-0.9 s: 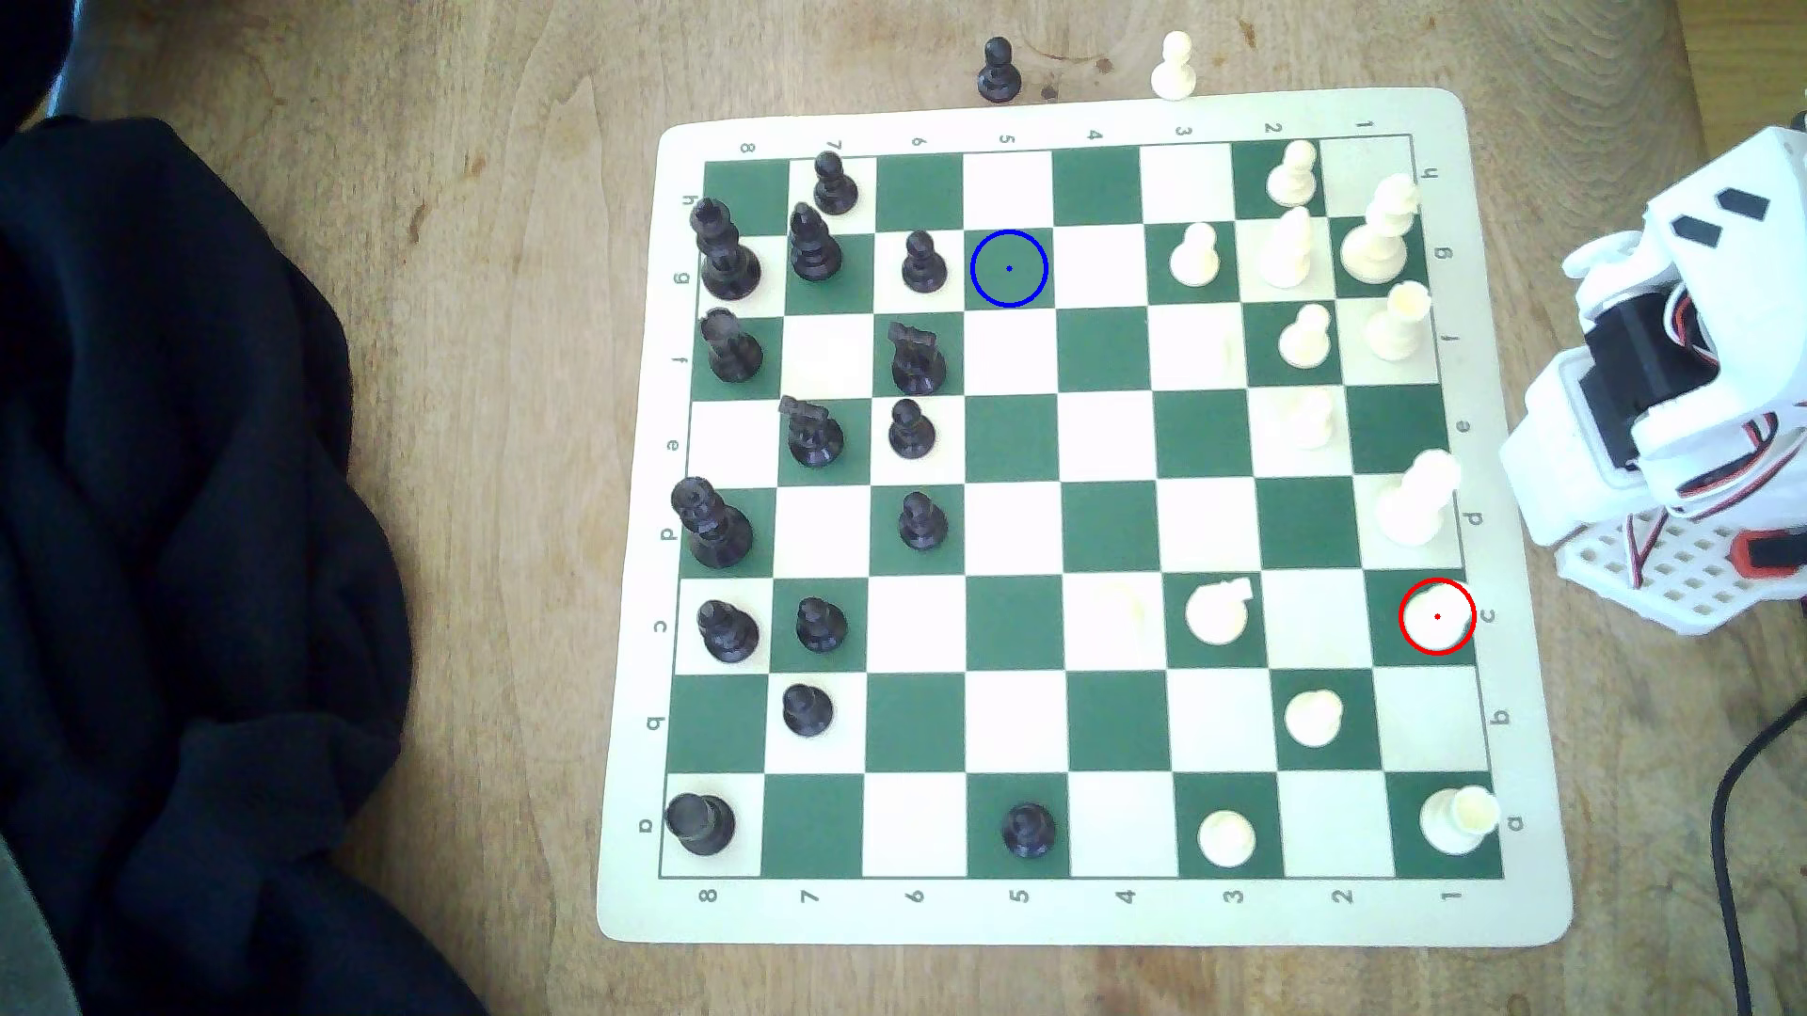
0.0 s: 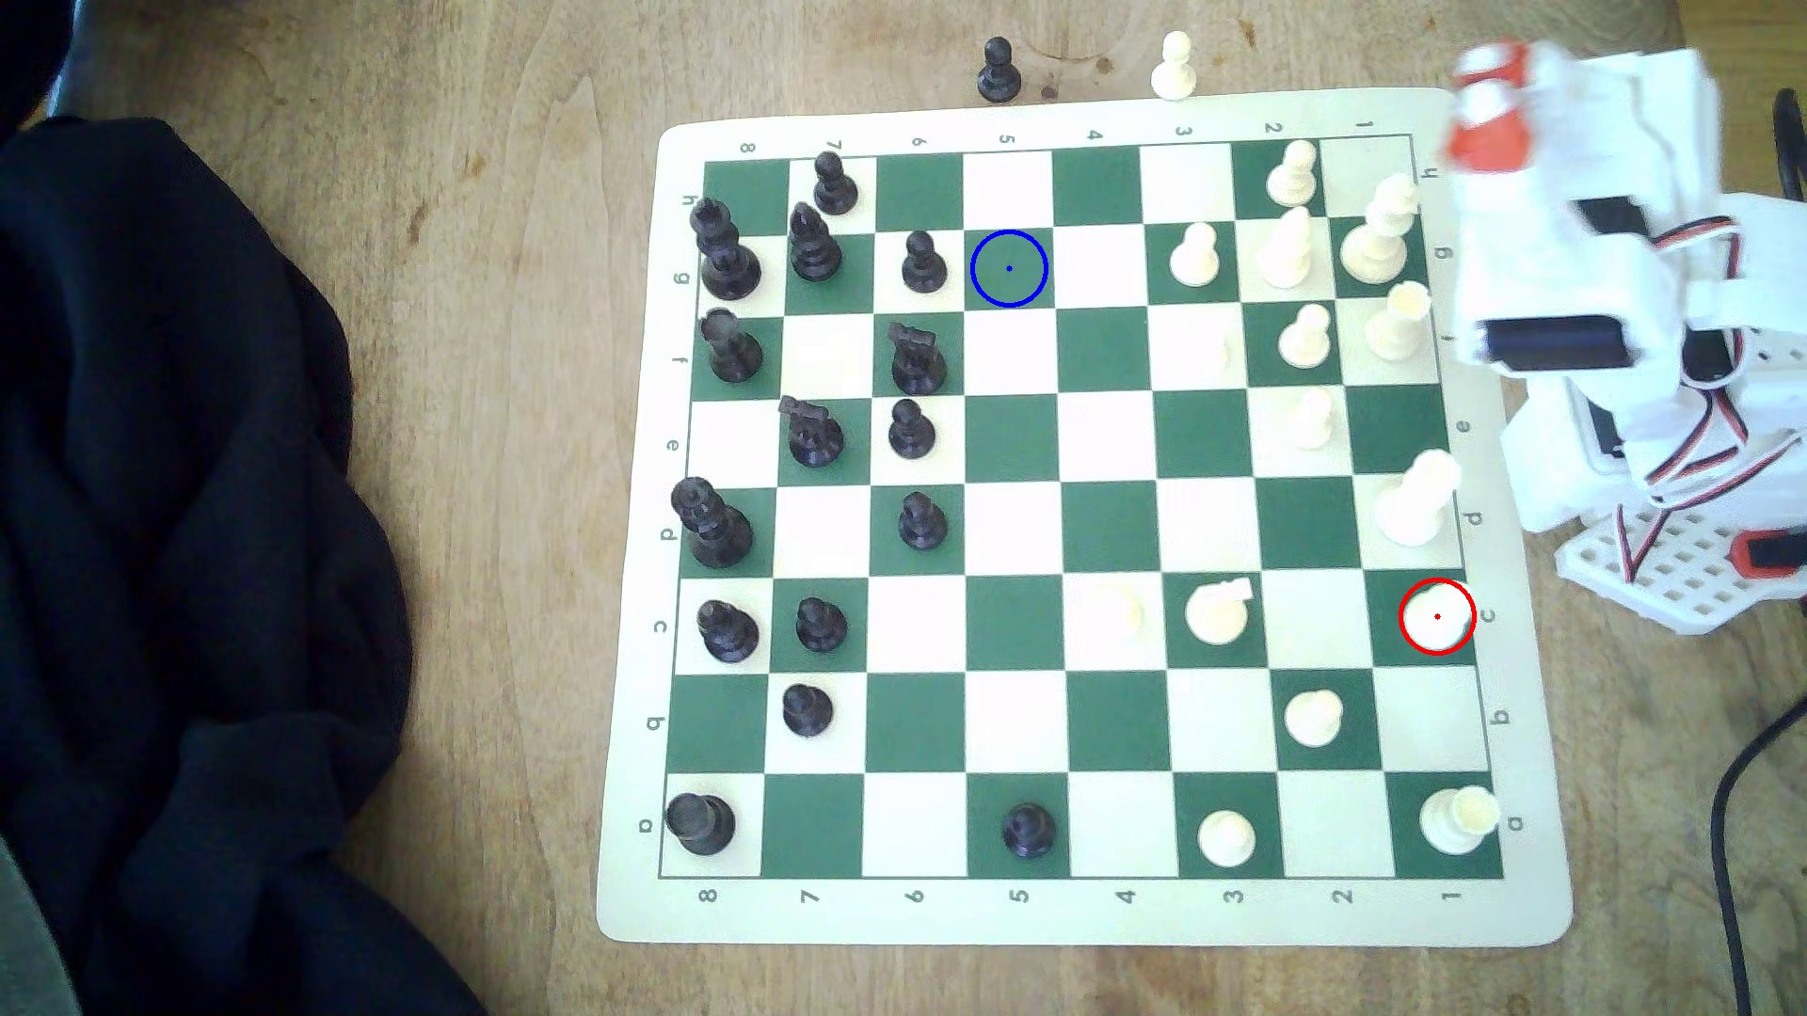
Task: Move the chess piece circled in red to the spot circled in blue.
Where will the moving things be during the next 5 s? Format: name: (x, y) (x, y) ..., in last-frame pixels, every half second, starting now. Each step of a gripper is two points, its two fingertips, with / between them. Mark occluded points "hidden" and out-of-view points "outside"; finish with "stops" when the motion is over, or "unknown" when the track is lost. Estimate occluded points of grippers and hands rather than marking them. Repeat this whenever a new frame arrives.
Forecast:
white chess bishop: (1440, 612) (1440, 612) (1440, 612) (1440, 612) (1440, 612) (1440, 612) hidden hidden hidden hidden (1278, 410)
gripper: (1395, 150)/(1395, 150) (1155, 418)/(1153, 410) (1436, 587)/(1420, 569) (1493, 610)/(1448, 571) (1484, 614)/(1448, 581) (1478, 615)/(1443, 583) (1481, 617)/(1446, 586) (1475, 622)/(1447, 597) (1479, 615)/(1462, 601) (1424, 539)/(1410, 520) (1256, 390)/(1251, 368)

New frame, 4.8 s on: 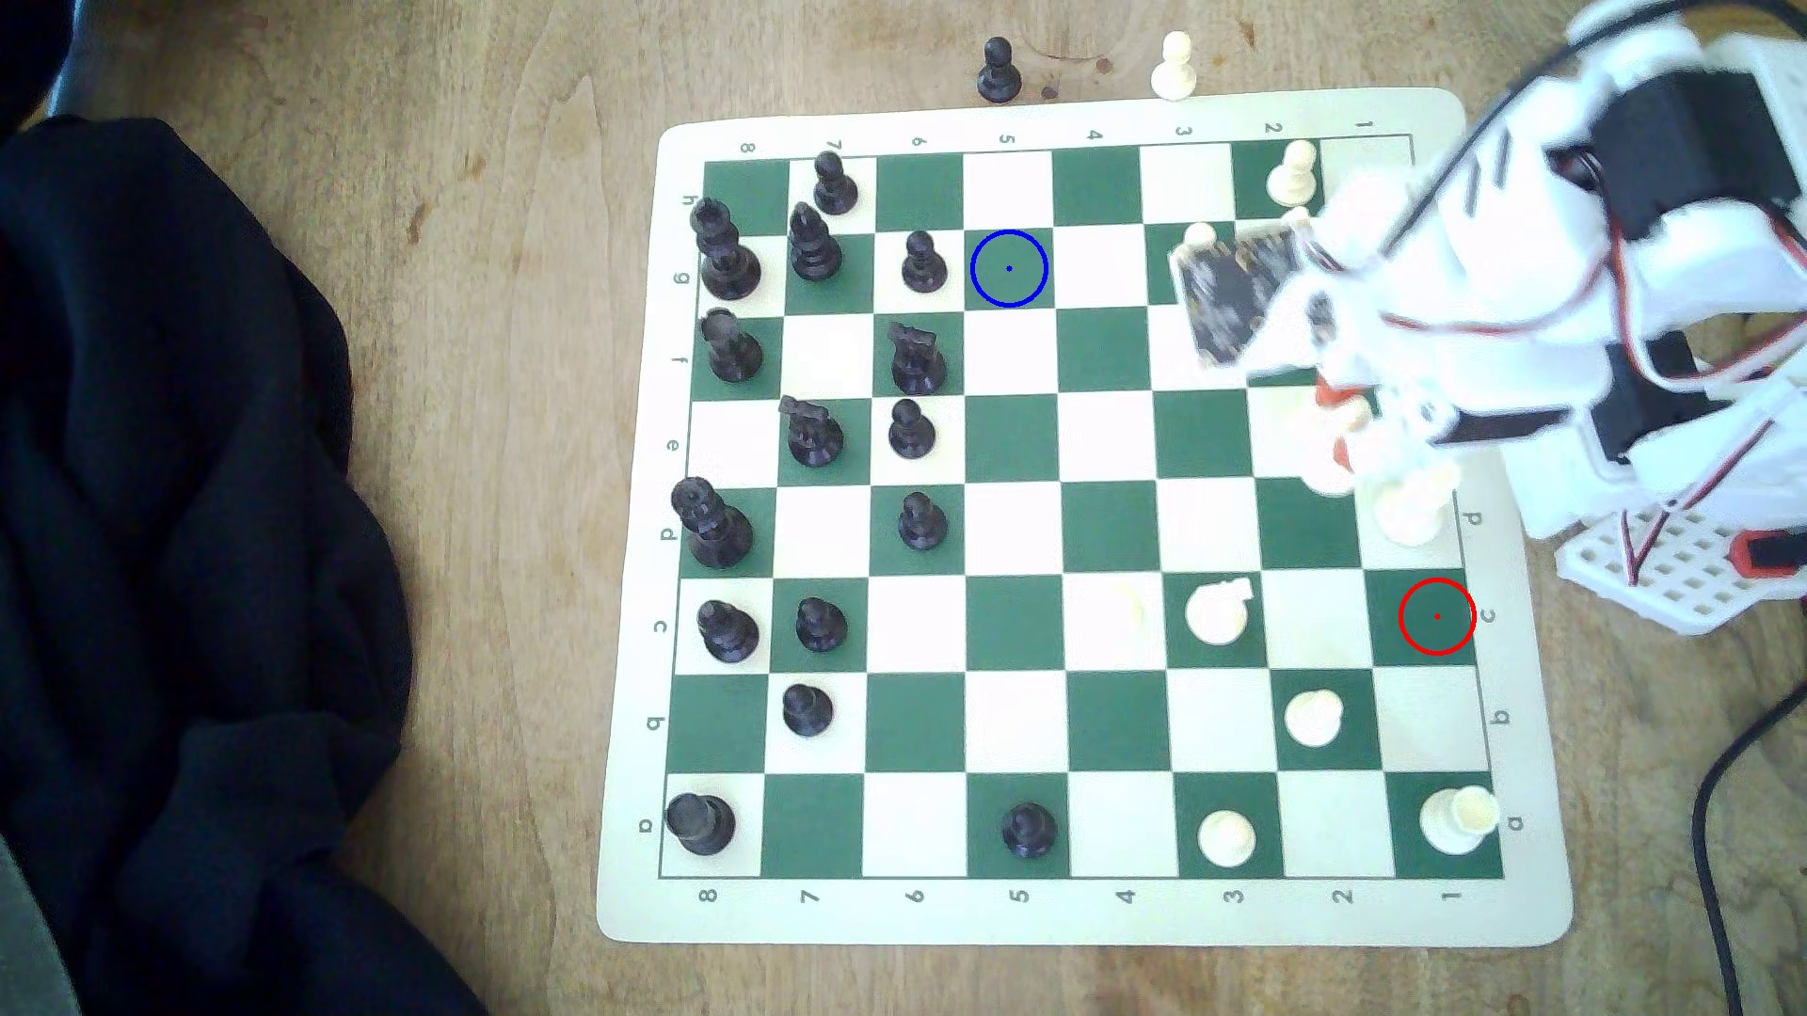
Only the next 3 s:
white chess bishop: (1338, 449) (1189, 353) (1039, 257) (1022, 248) (1005, 260) stops
gripper: (1342, 461)/(1334, 439) (1136, 301)/(1135, 280) (1029, 256)/(1030, 237) (1004, 246)/(1006, 229) (983, 257)/(986, 241) (994, 263)/(1000, 216) (1123, 303)/(1125, 228)

